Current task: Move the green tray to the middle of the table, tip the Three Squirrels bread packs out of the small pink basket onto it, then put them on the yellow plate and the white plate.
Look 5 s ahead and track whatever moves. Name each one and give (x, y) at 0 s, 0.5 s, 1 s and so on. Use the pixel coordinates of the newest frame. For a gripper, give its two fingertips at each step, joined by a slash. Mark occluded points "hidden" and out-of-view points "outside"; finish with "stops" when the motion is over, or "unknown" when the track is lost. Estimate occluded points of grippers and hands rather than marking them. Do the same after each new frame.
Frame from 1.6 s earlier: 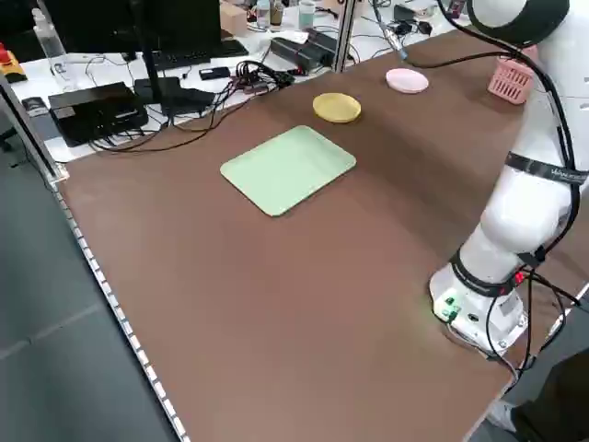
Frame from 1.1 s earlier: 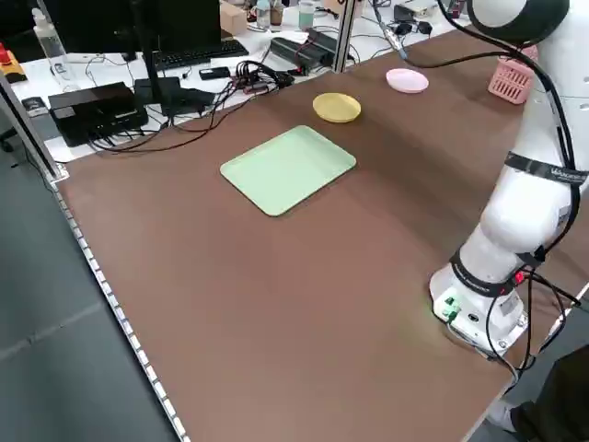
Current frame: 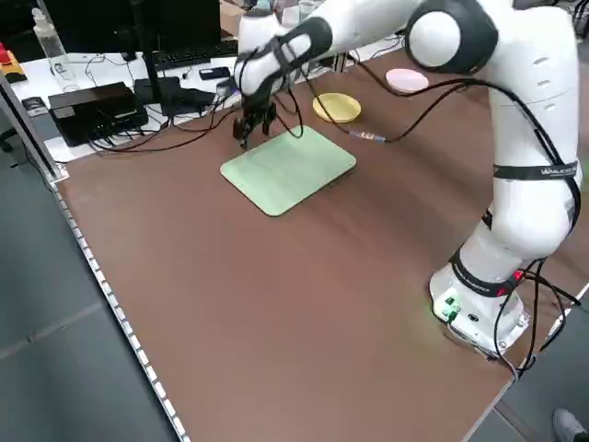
green tray: (288, 169) (288, 169) (288, 169) (289, 169) (290, 169) (319, 168) (366, 167) (404, 162) (428, 149) (446, 139) (446, 139)
left gripper: (244, 148)/(267, 134) (240, 168)/(261, 155) (236, 188)/(255, 175) (237, 192)/(250, 182) (239, 192)/(245, 186) (266, 187)/(269, 183) (310, 178)/(313, 174) (345, 167)/(350, 162) (366, 152)/(375, 146) (384, 140)/(395, 133) outside

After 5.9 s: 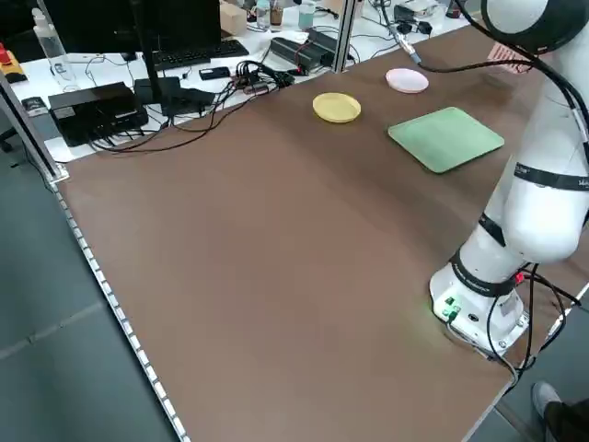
small pink basket: (521, 48) (506, 30) (490, 45) (474, 59) (458, 73) (456, 77) (454, 81) (451, 85) (448, 92) (446, 96) (444, 99)
right gripper: (526, 26)/(532, 28) (508, 7)/(514, 9) (491, 20)/(496, 21) (474, 32)/(479, 34) (456, 44)/(462, 46) (454, 46)/(460, 48) (453, 48)/(458, 50) (451, 51)/(456, 53) (449, 58)/(455, 59) (451, 60)/(456, 62) (453, 62)/(458, 64)

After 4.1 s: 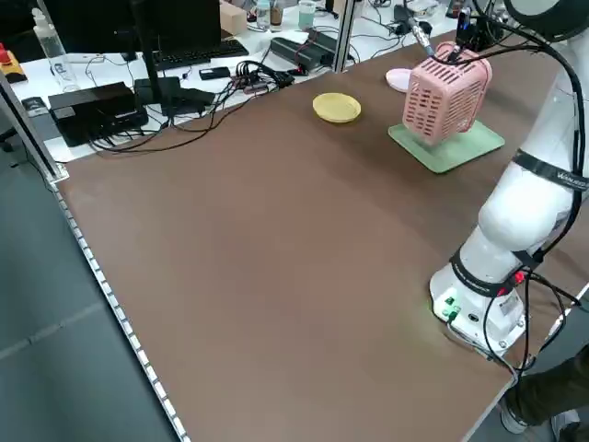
right gripper: (449, 59)/(455, 61) (451, 61)/(456, 63) (453, 62)/(458, 65) (455, 64)/(460, 66) (459, 64)/(463, 66) (462, 64)/(467, 66) (466, 61)/(470, 64) (469, 59)/(474, 62) (473, 56)/(478, 59) stops

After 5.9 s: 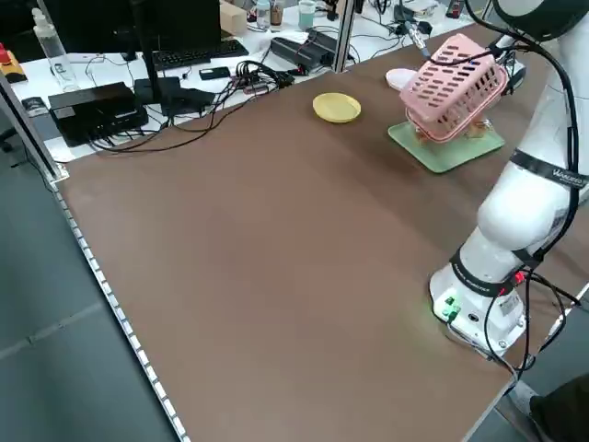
small pink basket: (454, 88) (456, 90) (457, 92) (457, 90) (457, 88) (459, 84) (457, 79) (464, 82) (455, 78) (463, 71) (477, 63)
left gripper: (332, 21)/(359, 16) (333, 21)/(360, 16) (333, 21)/(361, 17) (334, 22)/(361, 17) (334, 22)/(362, 17) (334, 22)/(362, 18) (334, 23)/(362, 18) (333, 25)/(361, 20) (335, 26)/(363, 22) (340, 30)/(369, 26) (346, 35)/(375, 31)
right gripper: (482, 54)/(486, 58) (484, 57)/(488, 60) (486, 59)/(490, 63) (486, 56)/(490, 60) (487, 53)/(490, 57) (489, 50)/(493, 54) (487, 47)/(491, 51) (494, 50)/(498, 54) (486, 45)/(489, 49) (493, 40)/(497, 44) (506, 35)/(510, 39)

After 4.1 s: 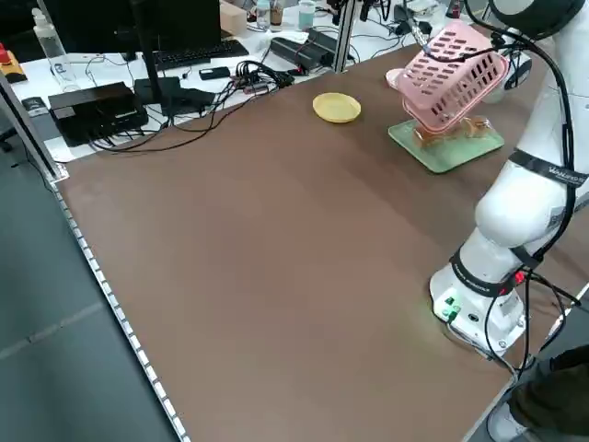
small pink basket: (452, 77) (466, 69) (479, 61) (488, 53) (492, 45) (495, 37) (497, 29) (502, 24) (508, 19) (508, 21) (496, 27)
left gripper: (336, 26)/(364, 22) (342, 31)/(370, 27) (346, 35)/(375, 32) (345, 37)/(375, 34) (349, 40)/(378, 37) (353, 42)/(383, 40) (357, 45)/(387, 43) outside outside (405, 7)/(431, 12) (387, 31)/(415, 30)
right gripper: (483, 44)/(487, 48) (496, 39)/(500, 43) (508, 34)/(511, 38) (516, 30)/(519, 34) (518, 27)/(522, 30) (519, 23)/(523, 27) (520, 19)/(523, 23) (521, 16)/(524, 20) (522, 13)/(525, 17) (522, 15)/(526, 19) (513, 16)/(517, 20)

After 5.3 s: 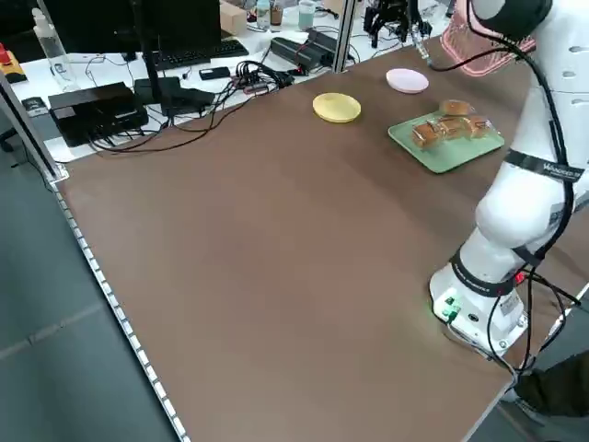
small pink basket: (488, 32) (483, 36) (480, 39) hidden hidden hidden hidden hidden hidden (524, 64) (522, 68)
wrapped bread pack: (426, 134) (426, 134) (426, 134) (426, 134) (426, 134) (426, 134) (422, 133) (413, 130) (404, 126) (399, 124) (399, 124)
left gripper: (374, 48)/(403, 43) (379, 63)/(407, 59) (386, 80)/(413, 76) (398, 98)/(423, 94) (409, 115)/(434, 113) (417, 130)/(440, 126) (414, 135)/(435, 130) (405, 133)/(423, 126) (396, 130)/(411, 123) (393, 124)/(408, 117) (399, 112)/(417, 107)
right gripper: (506, 17)/(510, 20) (500, 19)/(504, 23) (502, 21)/(505, 25) (513, 24)/(517, 27) (525, 26)/(529, 29) (534, 29)/(539, 32) (537, 34)/(542, 36) (536, 37)/(541, 40) (535, 40)/(540, 43) (534, 43)/(539, 46) (531, 44)/(540, 47)

